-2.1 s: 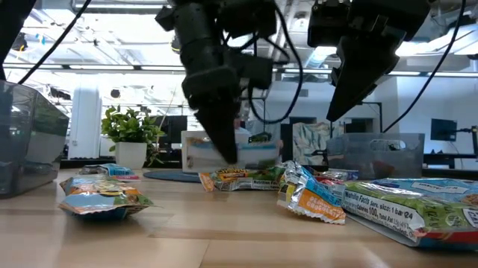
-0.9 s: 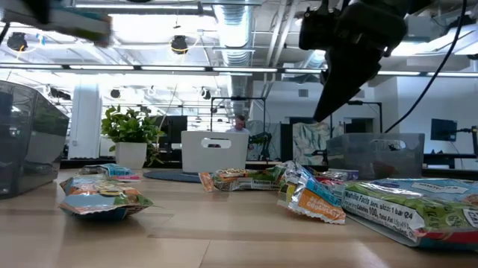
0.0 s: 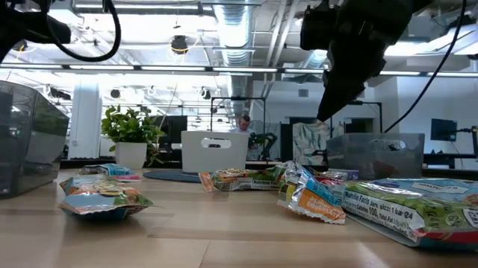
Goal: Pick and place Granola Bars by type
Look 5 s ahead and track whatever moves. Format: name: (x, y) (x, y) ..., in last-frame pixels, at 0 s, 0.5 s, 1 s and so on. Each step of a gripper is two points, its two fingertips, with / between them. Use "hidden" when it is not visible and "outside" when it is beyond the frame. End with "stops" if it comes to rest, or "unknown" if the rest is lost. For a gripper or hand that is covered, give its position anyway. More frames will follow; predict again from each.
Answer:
blue-grey granola bar: hidden hidden hidden hidden hidden hidden hidden hidden (382, 86) (285, 38) (231, 58)
robot's left gripper: outside (77, 39)/(62, 34) (103, 30)/(97, 25) (133, 20)/(131, 21) (136, 24)/(134, 25) (132, 26)/(129, 26) (135, 23)/(133, 24) (138, 24)/(137, 25) (142, 21)/(141, 22) (147, 17)/(149, 16) (149, 15)/(154, 12)
robot's right gripper: (322, 111)/(320, 118) (325, 108)/(319, 115) (369, 121)/(369, 131) (443, 132)/(459, 140) (435, 152)/(469, 164) outside outside outside (381, 76)/(388, 88) (259, 23)/(263, 34) (227, 53)/(230, 62)

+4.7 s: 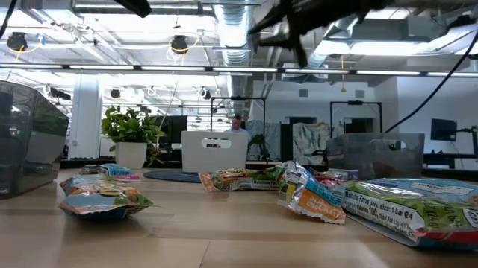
blue-grey granola bar: (255, 36) (214, 73) (219, 102) hidden hidden hidden hidden hidden hidden hidden hidden
robot's left gripper: (147, 18)/(150, 15) (149, 15)/(154, 12) (149, 16)/(155, 12) (150, 15)/(156, 11) (150, 17)/(154, 15) (152, 22)/(157, 21) (149, 21)/(145, 11) (155, 47)/(150, 43) (150, 89)/(138, 87) (124, 127)/(108, 125) (125, 143)/(108, 140)
robot's right gripper: (248, 34)/(251, 43) (210, 66)/(213, 75) (213, 94)/(218, 101) (210, 74)/(221, 92) (242, 21)/(244, 46) (296, 38)/(290, 60) (280, 28)/(275, 52) (298, 47)/(297, 71) (331, 37)/(351, 69) (325, 47)/(356, 84) (304, 50)/(333, 85)

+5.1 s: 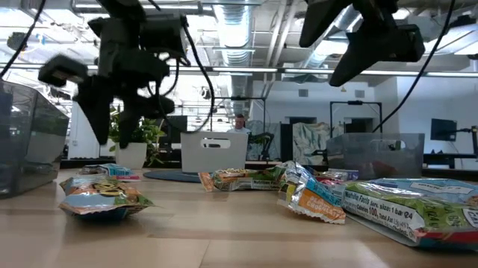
blue and pink granola bar: (109, 173) (106, 171) (120, 167) (143, 153) (240, 103) (301, 108) (328, 159) (334, 169) stops
green and orange granola bar: (243, 179) (243, 179) (243, 179) (243, 179) (243, 179) (243, 179) (244, 179) (244, 179) (244, 179) (236, 156) (191, 119)
robot's left gripper: (124, 149)/(106, 146) (116, 173)/(98, 171) (127, 163)/(122, 163) (144, 150)/(144, 150) (274, 65)/(274, 65) (271, 64)/(268, 54) (227, 100)/(214, 90) (253, 139)/(244, 137) (240, 185)/(235, 187) (235, 168)/(233, 169) (190, 122)/(188, 121)
robot's right gripper: (304, 51)/(331, 86) (307, 50)/(333, 85) (310, 49)/(334, 84) (314, 49)/(336, 84) (315, 50)/(335, 84) (316, 50)/(334, 84) (310, 59)/(323, 88) (339, 68)/(347, 92) (358, 78)/(362, 98) (370, 87)/(372, 103) (369, 92)/(367, 103)

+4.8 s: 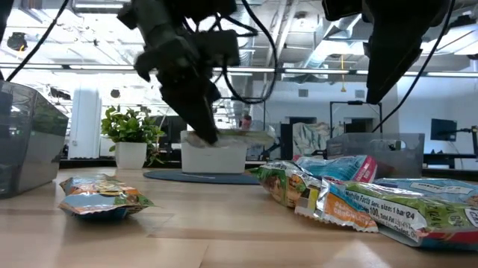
blue and pink granola bar: (336, 169) (336, 169) (336, 169) (336, 169) (336, 169) (336, 169) (340, 169) (341, 170) (335, 141) (328, 106) (334, 89)
green and orange granola bar: (230, 138) (133, 90) (75, 61) hidden hidden hidden hidden hidden hidden hidden hidden
robot's left gripper: (217, 142)/(216, 141) (135, 87)/(133, 85) (33, 69)/(24, 66) outside outside (97, 49)/(90, 41) (115, 30)/(114, 22) (119, 29)/(118, 22) (119, 28)/(120, 21) (120, 28)/(123, 21) (123, 30)/(125, 22)
robot's right gripper: (373, 89)/(372, 103) (352, 98)/(351, 106) (335, 104)/(335, 110) (332, 103)/(333, 109) (310, 87)/(318, 103) (303, 117)/(329, 128) (314, 171)/(343, 176) (313, 173)/(334, 175) (303, 154)/(305, 155) (300, 99)/(301, 99) (317, 88)/(319, 87)

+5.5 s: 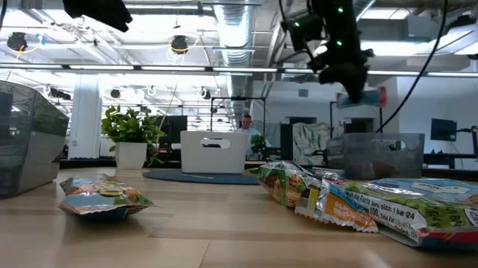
blue and pink granola bar: (361, 98) (368, 132) (374, 156) (376, 162) stops
blue and orange granola bar: (104, 197) (104, 197) (104, 197) (104, 197) (104, 197) (104, 197) (104, 197) (104, 197) (102, 197) (96, 194) (146, 184)
robot's left gripper: (128, 31)/(131, 23) (137, 33)/(142, 26) (136, 31)/(136, 19) outside (164, 47)/(139, 23) (170, 93)/(131, 76) (157, 141)/(112, 130) (146, 141)/(93, 133) (131, 187)/(71, 185) (139, 206)/(92, 211) (173, 191)/(155, 194)
robot's right gripper: (356, 101)/(357, 100) (365, 124)/(367, 122) (358, 119)/(364, 114) (336, 51)/(339, 59) (382, 16)/(378, 33) (443, 8)/(434, 25) outside/(472, 18) outside outside outside outside

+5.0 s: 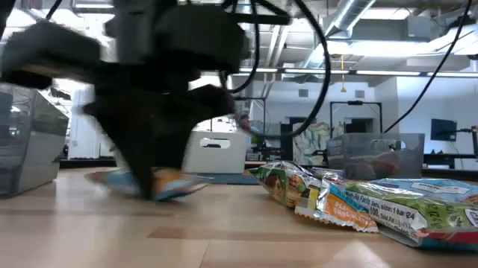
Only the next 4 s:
blue and orange granola bar: (146, 184) (202, 92) (117, 45) hidden hidden hidden hidden hidden hidden
robot's left gripper: (173, 191)/(155, 194) (215, 100)/(209, 99) (107, 60)/(94, 53) (31, 45)/(7, 37) outside outside outside outside outside
robot's right gripper: outside outside outside/(476, 2) outside/(462, 1) outside/(462, 1) outside/(463, 0) outside outside outside/(374, 12)

